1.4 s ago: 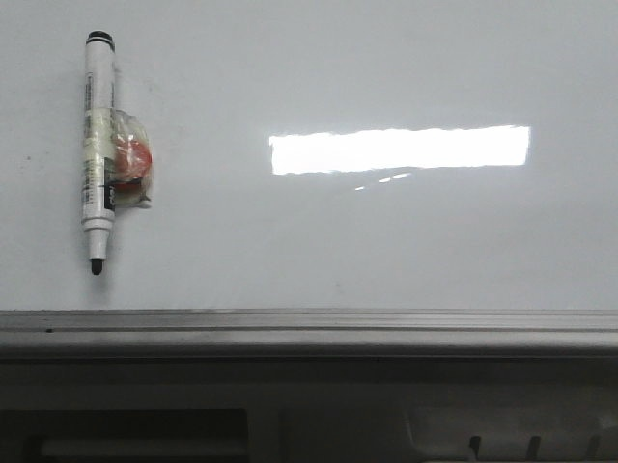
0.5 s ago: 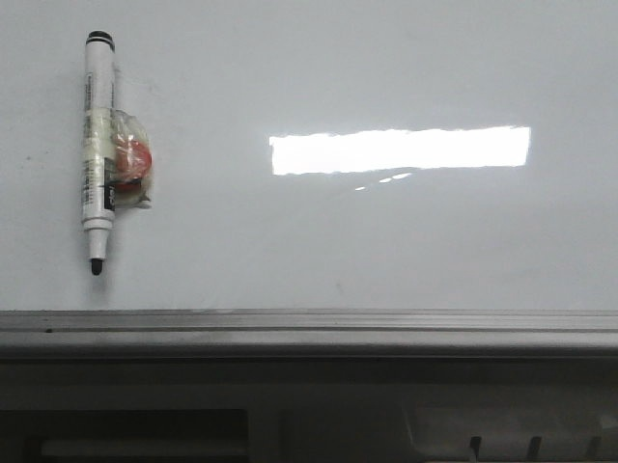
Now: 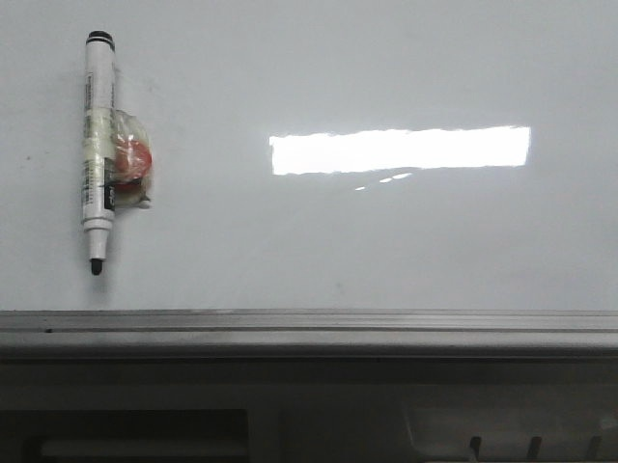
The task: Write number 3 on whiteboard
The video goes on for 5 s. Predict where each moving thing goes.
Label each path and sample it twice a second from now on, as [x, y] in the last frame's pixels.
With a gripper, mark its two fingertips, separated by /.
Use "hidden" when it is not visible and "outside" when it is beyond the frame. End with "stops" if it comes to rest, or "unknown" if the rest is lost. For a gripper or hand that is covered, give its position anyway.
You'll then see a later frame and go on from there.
white marker with taped red magnet: [106, 152] [106, 152] [106, 152] [107, 143] [110, 95] [114, 48] [114, 11] [102, 20] [87, 26] hidden [235, 15]

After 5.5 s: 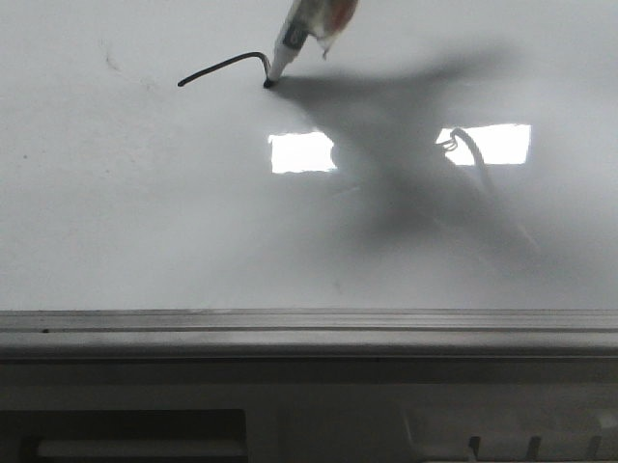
white marker with taped red magnet: [314, 17] [287, 66] [267, 181] hidden hidden hidden hidden [35, 39] [66, 71] [104, 58] [158, 87]
left gripper: outside outside outside outside outside outside outside [35, 133]/[0, 156] [73, 162]/[25, 179] [118, 140]/[76, 154] [149, 114]/[91, 132]
right gripper: outside [276, 37]/[311, 41] [255, 152]/[294, 154] outside outside outside outside outside outside outside outside

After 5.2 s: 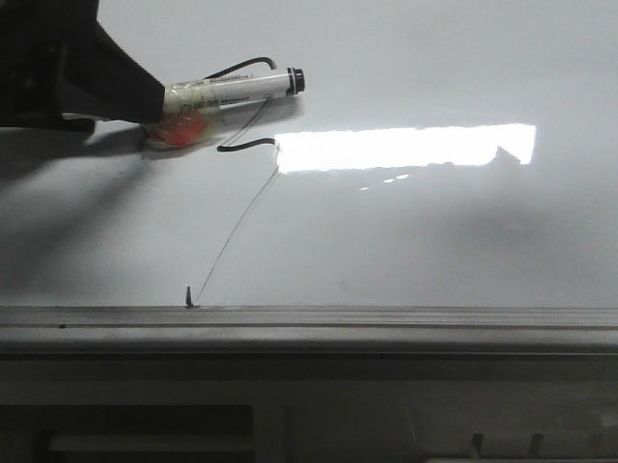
white marker with taped red magnet: [182, 104] [178, 103] [170, 98] stops
left gripper: [160, 104]/[93, 125] [151, 93]/[78, 115] [106, 54]/[25, 81] outside outside outside outside outside outside outside outside

